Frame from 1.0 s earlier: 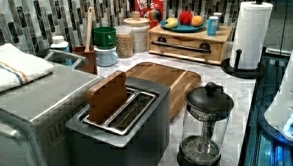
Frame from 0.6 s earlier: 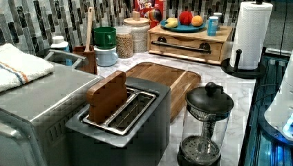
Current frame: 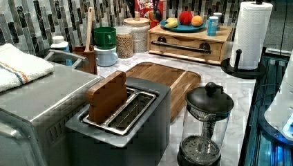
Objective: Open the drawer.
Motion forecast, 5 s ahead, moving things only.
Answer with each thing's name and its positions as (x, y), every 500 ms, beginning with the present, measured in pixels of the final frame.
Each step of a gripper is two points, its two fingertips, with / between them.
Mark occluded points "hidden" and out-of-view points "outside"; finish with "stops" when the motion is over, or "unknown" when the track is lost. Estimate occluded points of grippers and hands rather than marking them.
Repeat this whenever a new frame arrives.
wooden drawer with black handle: (190, 42) (190, 42) (190, 42) (190, 42) (190, 42) (190, 42) (190, 42) (190, 42) (190, 42) (189, 43) (185, 47)
black robot gripper: (133, 17)/(155, 19) (148, 28)/(156, 21) (158, 31)/(167, 23) (168, 33)/(177, 25) (168, 35)/(176, 27) (168, 38)/(174, 29) (172, 48)/(177, 39) (176, 57)/(181, 47) (179, 59)/(185, 49) (175, 59)/(184, 48) (168, 65)/(178, 54)

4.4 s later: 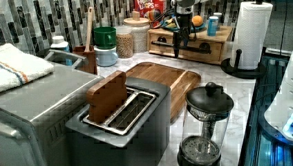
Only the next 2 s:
wooden drawer with black handle: (190, 42) (186, 46) (182, 50) (179, 53) (176, 55)
black robot gripper: (176, 58)/(185, 47) (169, 64)/(179, 53) (163, 70)/(173, 58) (158, 74)/(169, 62) (156, 77)/(166, 64)

